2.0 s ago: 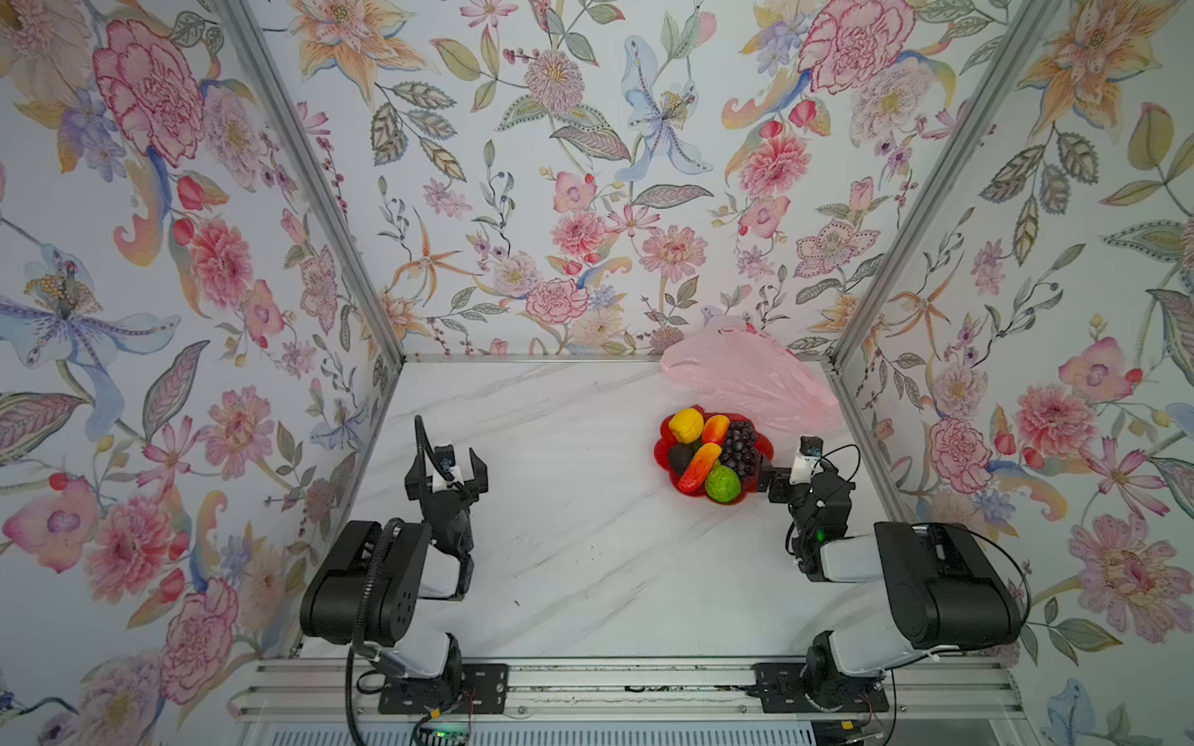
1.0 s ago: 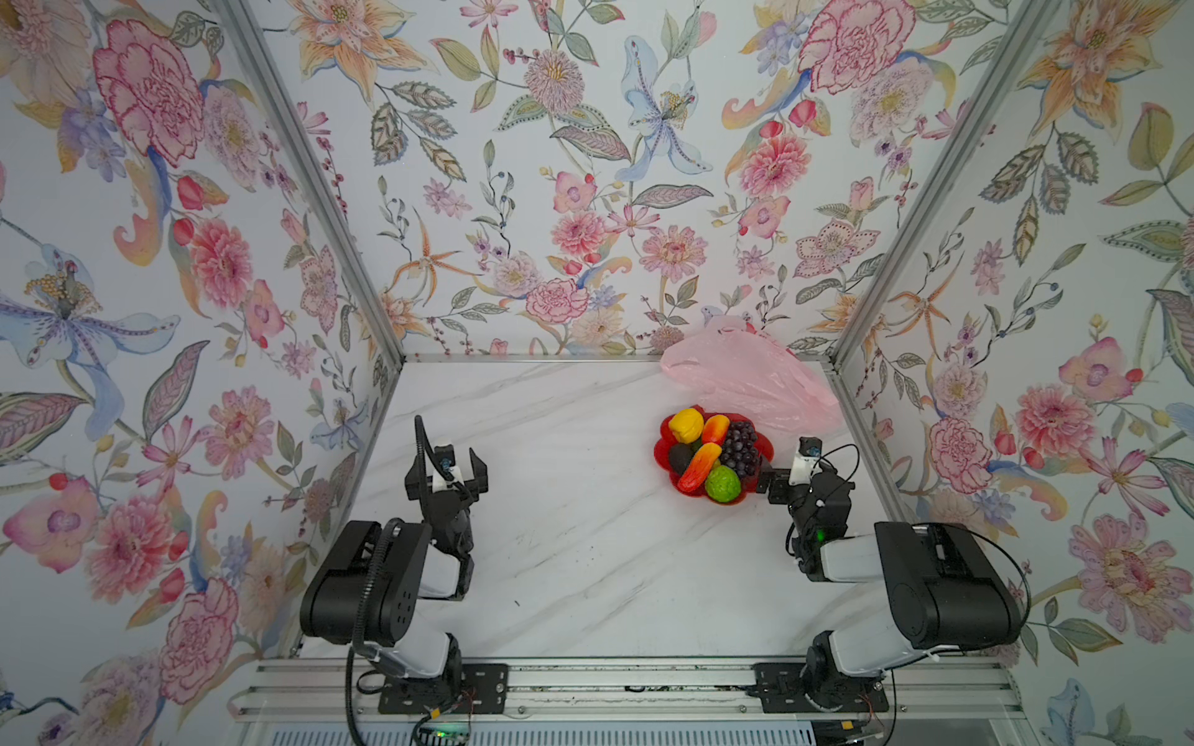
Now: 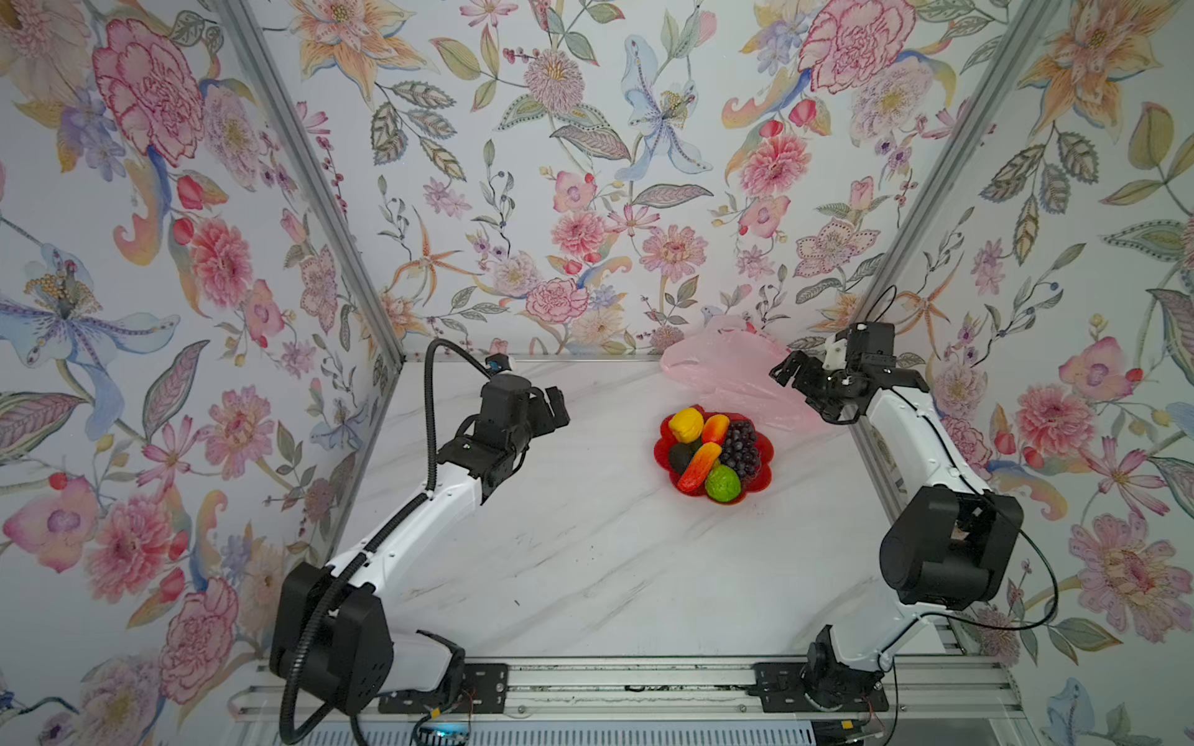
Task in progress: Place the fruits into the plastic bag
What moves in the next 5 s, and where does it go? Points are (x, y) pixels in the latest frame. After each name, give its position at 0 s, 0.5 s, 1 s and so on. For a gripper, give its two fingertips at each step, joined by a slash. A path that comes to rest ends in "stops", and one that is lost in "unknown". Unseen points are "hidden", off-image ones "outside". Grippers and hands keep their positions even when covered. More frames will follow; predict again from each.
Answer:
red scalloped plate of fruit: (714, 457) (714, 457) (714, 457) (712, 457) (705, 456) (692, 455) (675, 459) (659, 470) (639, 492) (625, 511) (625, 512)
yellow lemon: (687, 425) (687, 425) (686, 425) (684, 425) (677, 425) (666, 423) (647, 429) (629, 442) (605, 464) (591, 483) (593, 484)
robot's left gripper: (517, 409)/(562, 395) (584, 422)/(623, 411) (618, 421)/(655, 411) (636, 430)/(672, 419) (645, 437)/(679, 426) (644, 445)/(678, 434) (629, 462)/(664, 450) (612, 481)/(648, 469) (589, 505)/(626, 494) (574, 521)/(611, 510) (560, 512)/(597, 499)
robot's right gripper: (772, 374)/(806, 400) (757, 407)/(786, 435) (748, 414)/(777, 440) (742, 421)/(771, 447) (731, 424)/(760, 448) (713, 426)/(744, 448) (694, 431)/(725, 450) (675, 439)/(707, 455) (652, 458)/(687, 469) (641, 488)/(679, 496) (666, 470)/(704, 481)

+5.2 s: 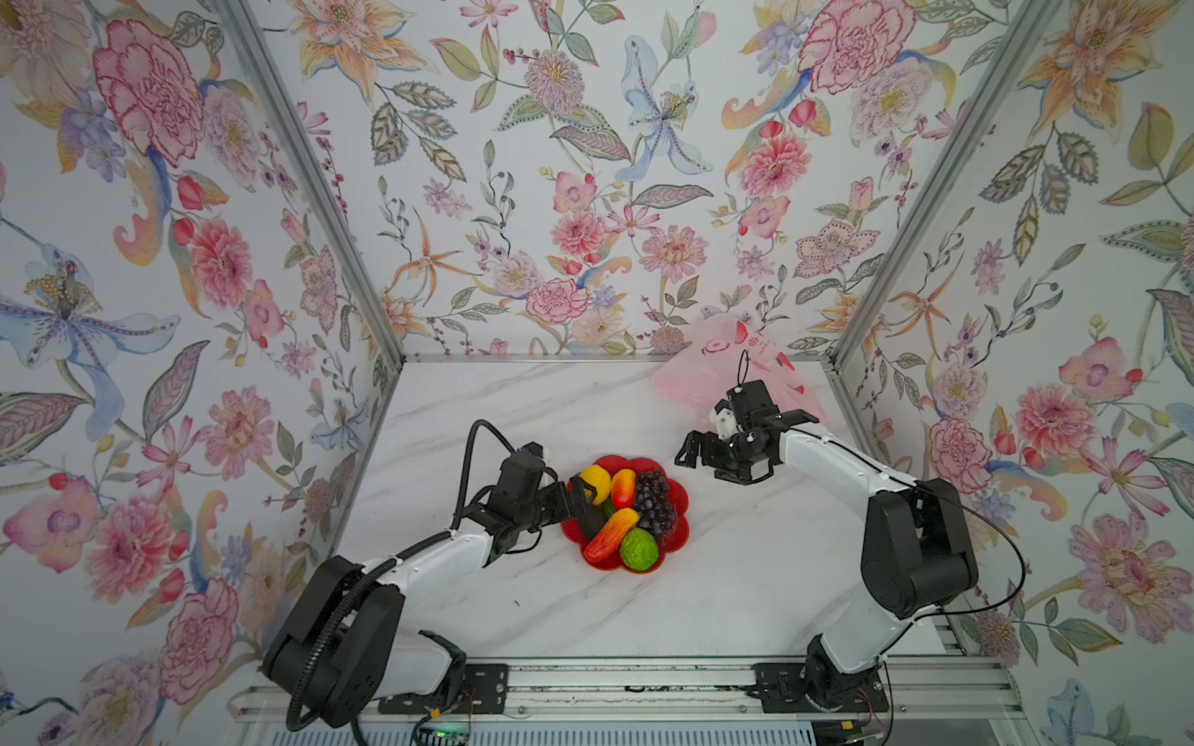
robot's left gripper: (558, 504)/(595, 491) (542, 491)/(578, 475) (539, 488)/(573, 473) (517, 502)/(553, 484) (509, 506)/(545, 487) (505, 513)/(541, 493) stops
robot's right gripper: (676, 462)/(714, 475) (689, 425)/(734, 428) (667, 398)/(712, 388) (646, 384)/(681, 409) (656, 385)/(670, 421) (661, 362)/(673, 398) (681, 372)/(683, 377) (682, 335)/(682, 335) (738, 328)/(756, 367) (740, 353)/(750, 391) (748, 392)/(748, 393)

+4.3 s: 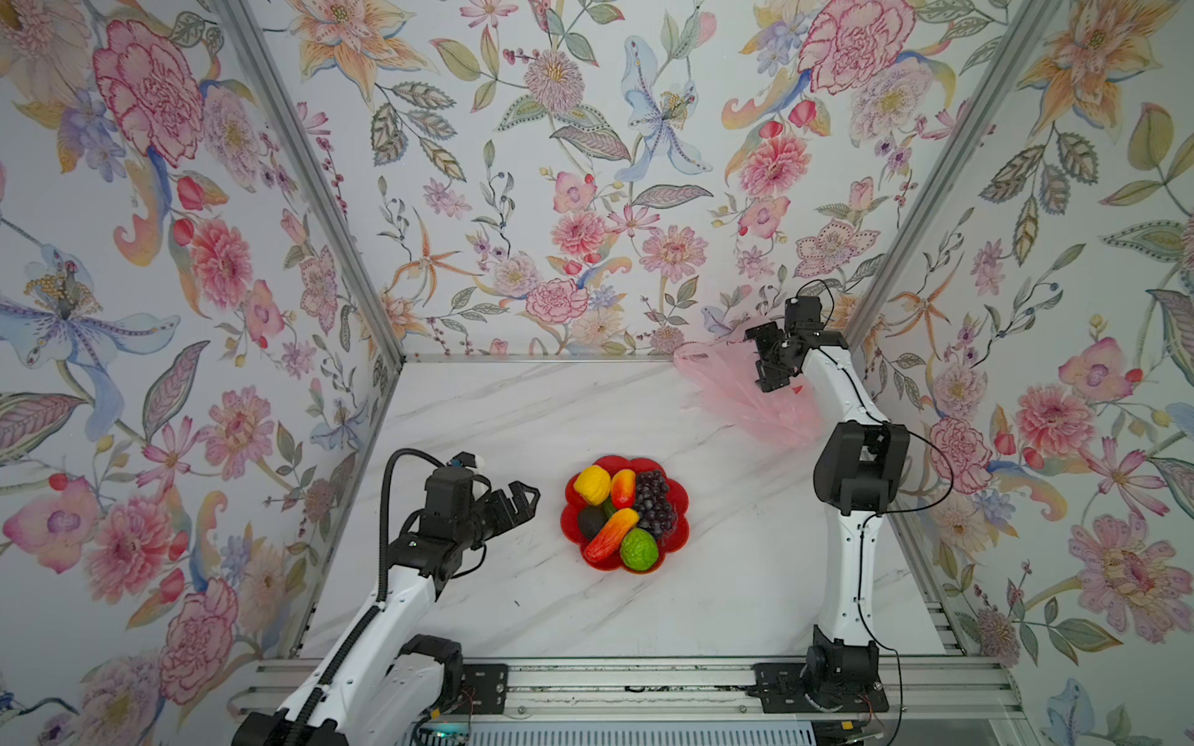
pink plastic bag: (756, 392) (734, 367) (713, 343) (680, 324) (644, 298) (637, 254) (646, 252) (648, 280) (654, 307) stops
robot's left gripper: (500, 511)/(537, 492) (498, 510)/(536, 491) (496, 511)/(533, 493) (494, 479)/(532, 465) (468, 424)/(507, 412) (486, 355)/(512, 351) (508, 324)/(528, 327) (510, 296)/(529, 295) (519, 290)/(522, 289) (489, 312)/(524, 307) (515, 297)/(523, 294)
robot's right gripper: (745, 341)/(756, 380) (743, 382)/(746, 394) (753, 352)/(753, 353) (660, 299)/(661, 299) (676, 271)/(676, 271) (707, 220)/(706, 221) (723, 221)/(722, 222) (727, 257)/(727, 258) (719, 286)/(718, 287) (736, 272)/(736, 273) (726, 279)/(725, 279)

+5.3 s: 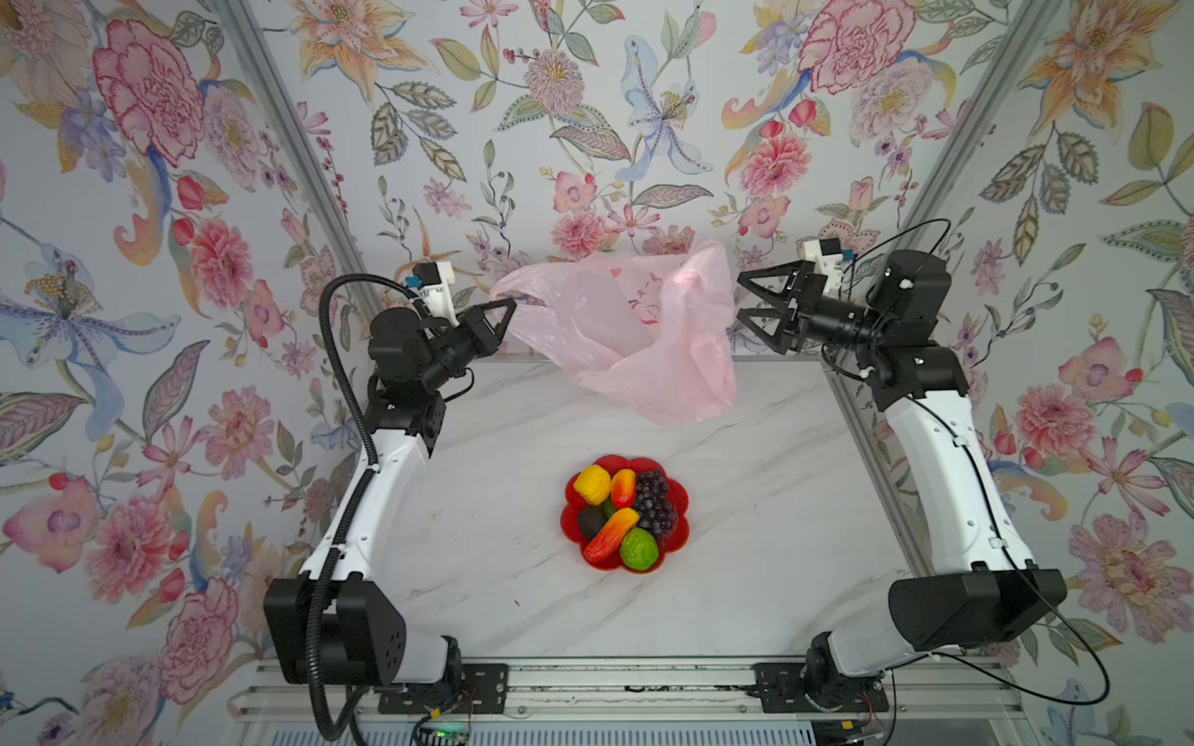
pink plastic bag: (634, 332) (564, 375) (532, 398) (531, 404) (535, 405) (541, 405) (547, 407) (548, 406) (568, 399) (580, 392) (591, 385)
robot's left gripper: (511, 302)/(512, 301) (509, 350)/(510, 350) (507, 362)/(508, 362) (511, 364)/(512, 364) (513, 350)/(514, 350) (517, 346)/(518, 346) (517, 345)/(518, 344) (516, 346)/(517, 346) (507, 359)/(508, 359) (529, 265)/(530, 264) (514, 342)/(515, 341)
robot's right gripper: (739, 279)/(739, 315) (715, 361)/(754, 386) (665, 377)/(703, 398) (629, 404)/(661, 419) (629, 424)/(658, 440) (640, 417)/(667, 435) (636, 418)/(664, 436) (637, 423)/(653, 434) (662, 406)/(663, 407) (667, 256)/(668, 256) (677, 344)/(678, 344)

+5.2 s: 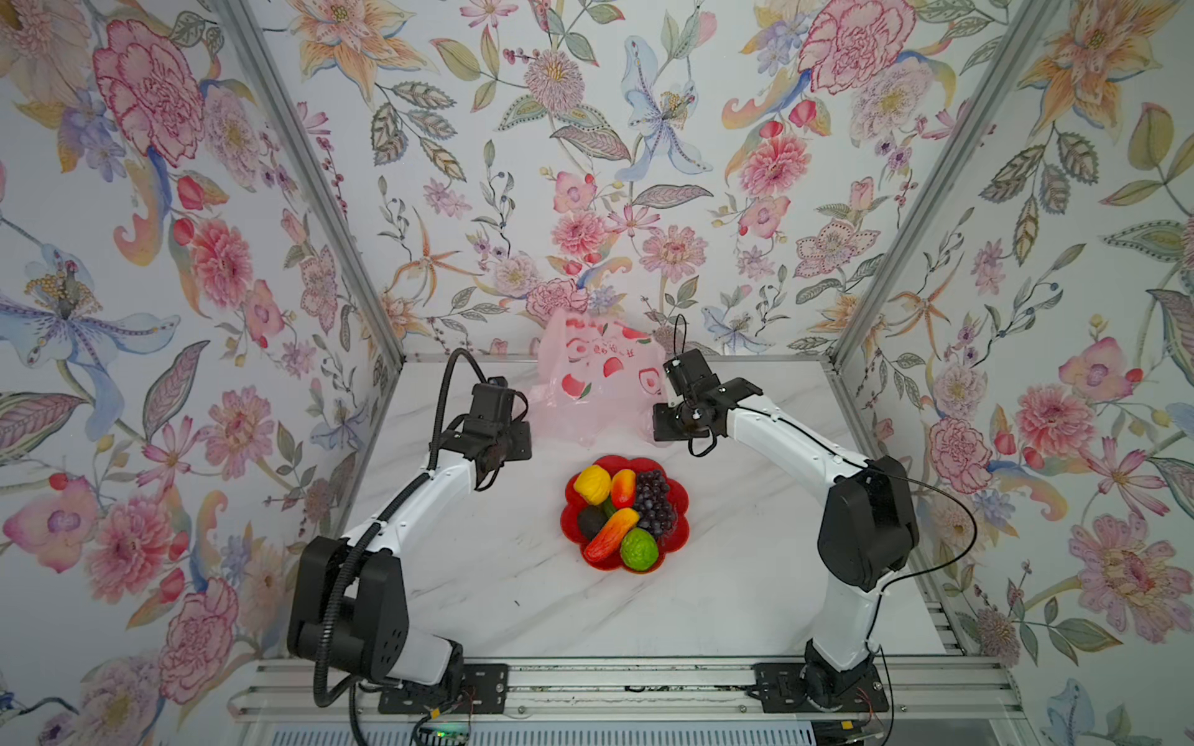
pink plastic bag: (595, 382) (587, 350) (582, 273) (563, 364) (582, 388) (586, 321) (554, 224) (549, 325) (509, 392) (509, 395) (519, 403)
robot's left gripper: (514, 436)/(516, 436) (506, 385)/(507, 384) (507, 223)/(509, 223) (501, 441)/(502, 441) (493, 382)/(494, 382) (494, 289)/(496, 289) (469, 338)/(471, 338) (460, 387)/(462, 387) (448, 429)/(450, 428) (458, 454)/(460, 454) (468, 456)/(469, 455)
robot's right gripper: (662, 427)/(663, 427) (655, 352)/(657, 352) (643, 217)/(644, 216) (645, 424)/(646, 424) (649, 351)/(650, 351) (646, 247)/(647, 247) (684, 333)/(686, 333) (649, 342)/(650, 342) (596, 384)/(597, 384) (592, 371)/(628, 381) (628, 357)/(670, 364)

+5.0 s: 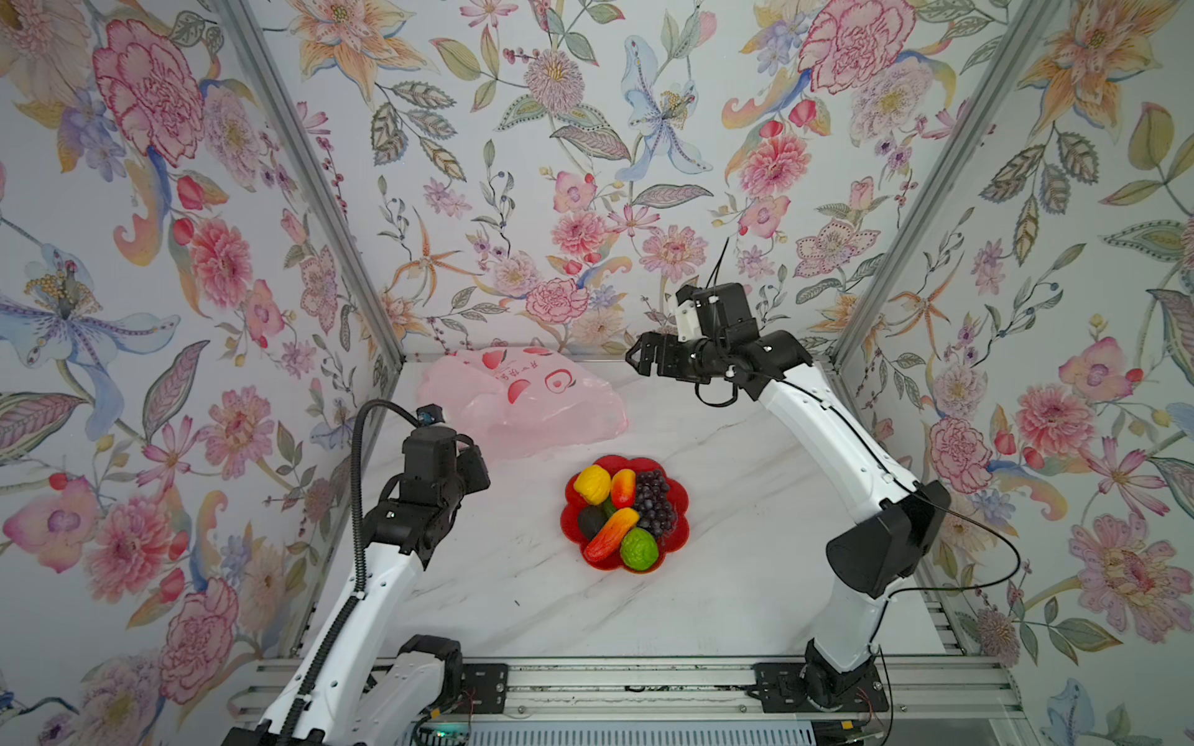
yellow lemon: (593, 485) (593, 485) (593, 485) (593, 485) (593, 485) (593, 485) (593, 485) (593, 485) (593, 485) (593, 471) (593, 455)
robot's left gripper: (468, 456)/(469, 455) (480, 474)/(481, 474) (489, 483)/(491, 482) stops
robot's right gripper: (628, 357)/(670, 364) (630, 394)/(672, 398) (605, 465)/(651, 459) (590, 497)/(633, 479) (578, 496)/(613, 467) (582, 497)/(615, 468) (581, 502)/(613, 474) (582, 499)/(609, 476) (585, 496)/(605, 479) (581, 485)/(602, 472) (586, 460)/(608, 454)

